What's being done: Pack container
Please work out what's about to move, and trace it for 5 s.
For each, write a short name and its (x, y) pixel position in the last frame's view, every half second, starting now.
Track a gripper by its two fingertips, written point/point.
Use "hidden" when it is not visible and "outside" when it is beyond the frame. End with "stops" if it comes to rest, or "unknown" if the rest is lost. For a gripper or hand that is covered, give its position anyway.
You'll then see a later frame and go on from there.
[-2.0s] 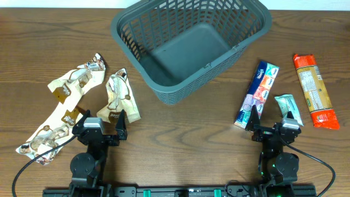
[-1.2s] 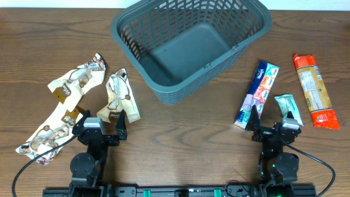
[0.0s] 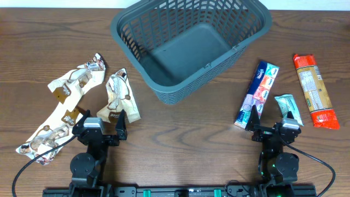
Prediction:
robot's left gripper: (91, 111)/(120, 112) (91, 111)/(120, 112) (91, 111)/(120, 112) (91, 111)/(120, 112) (91, 111)/(120, 112) (91, 111)/(120, 112) (94, 112)/(123, 113) (86, 83)/(121, 89) (93, 89)/(126, 93) (103, 102)/(136, 109) (104, 101)/(138, 108)
robot's right gripper: (256, 107)/(286, 112) (256, 107)/(286, 112) (249, 107)/(278, 108) (262, 92)/(299, 90) (264, 79)/(305, 70) (254, 78)/(291, 65) (257, 66)/(294, 53) (257, 40)/(294, 34) (263, 41)/(298, 40) (273, 25)/(308, 25) (277, 12)/(314, 7)

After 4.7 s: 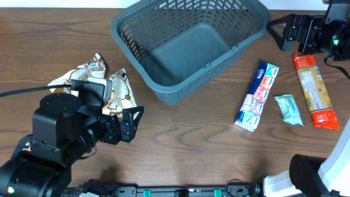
robot's left gripper: (106, 101)/(139, 109) (104, 100)/(138, 108) (104, 94)/(138, 102) (104, 92)/(139, 100) (104, 92)/(139, 100) (104, 92)/(139, 100) (108, 93)/(134, 99) (120, 94)/(121, 94) (130, 101)/(131, 101) (161, 120)/(161, 120) (177, 114)/(177, 114)
robot's right gripper: (269, 25)/(303, 23) (279, 12)/(316, 7) (280, 13)/(318, 7) (299, 2)/outside outside outside (316, 1)/(316, 1) outside outside outside outside

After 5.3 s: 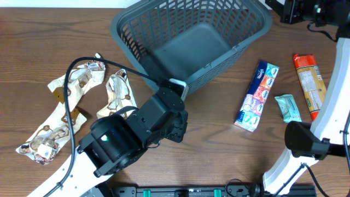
grey plastic basket: (191, 47) (191, 47) (191, 47) (191, 47) (191, 47) (191, 47) (191, 46) (192, 45) (193, 44) (195, 42) (197, 41)
robot's left gripper: (183, 114)/(184, 115) (188, 113)/(188, 114) (191, 112)/(192, 112) (194, 111)/(195, 111) (196, 112)/(196, 112) (191, 107)/(192, 107) (184, 101)/(185, 101) (180, 98)/(181, 98) (171, 92)/(172, 92) (162, 88)/(162, 88) (157, 83)/(157, 83)
robot's right gripper: (267, 1)/(267, 1) (257, 14)/(257, 14) (252, 19)/(252, 19) (248, 31)/(248, 31) (247, 32)/(247, 32) (247, 32)/(247, 32) (247, 32)/(247, 32) (246, 33)/(246, 33) (246, 36)/(246, 36) (239, 39)/(239, 39) (238, 41)/(238, 41)

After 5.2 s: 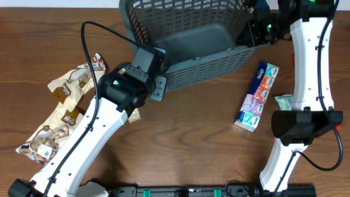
grey plastic basket: (197, 41) (200, 40) (202, 40) (204, 39) (205, 38) stops
robot's left gripper: (155, 81)/(155, 81) (152, 75)/(152, 75) (147, 70)/(148, 70) (143, 66)/(144, 66) (144, 65)/(144, 66) (144, 63)/(145, 63) (144, 63)/(145, 63) (143, 60)/(144, 61) (132, 60)/(137, 61) (89, 72)/(111, 76) (50, 81)/(94, 82)
robot's right gripper: (238, 41)/(238, 41) (237, 43)/(237, 43) (230, 46)/(230, 46) (229, 47)/(229, 47) (226, 48)/(226, 48) (224, 50)/(224, 50) (225, 46)/(225, 46) (234, 38)/(237, 37) (233, 40)/(260, 31) (265, 45)/(307, 39) (319, 47)/outside

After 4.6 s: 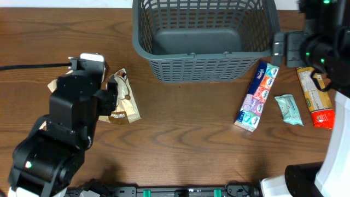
robot's left gripper: (78, 74)/(110, 78) (48, 81)/(92, 82) (33, 81)/(76, 77) (36, 79)/(78, 76) stops
robot's right gripper: (277, 44)/(321, 41) (320, 47)/outside (293, 52)/(332, 59) (291, 66)/(325, 72) (296, 78)/(325, 90) (285, 83)/(310, 99) (263, 81)/(288, 95) (257, 96)/(280, 110) (253, 100)/(275, 114) (249, 102)/(270, 116) (246, 102)/(266, 116)

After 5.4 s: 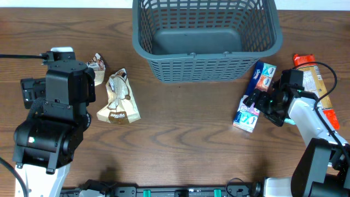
colourful tissue multipack: (254, 96) (254, 97) (254, 97) (256, 96) (268, 96) (292, 72) (310, 38) (293, 14) (247, 13) (237, 19) (236, 21)
robot's left gripper: (36, 79)/(78, 76) (36, 79)/(78, 76) (36, 79)/(78, 76) (36, 79)/(78, 76) (36, 79)/(78, 76) (36, 81)/(78, 78) (36, 85)/(78, 84) stops
robot's right gripper: (246, 103)/(266, 116) (246, 104)/(267, 118) (246, 106)/(266, 119) (256, 111)/(257, 112) (265, 112)/(266, 113) (285, 93)/(286, 94) (315, 58)/(316, 59) (297, 9)/(299, 10) (244, 19)/(245, 19) (237, 24)/(238, 24) (234, 35)/(235, 35)

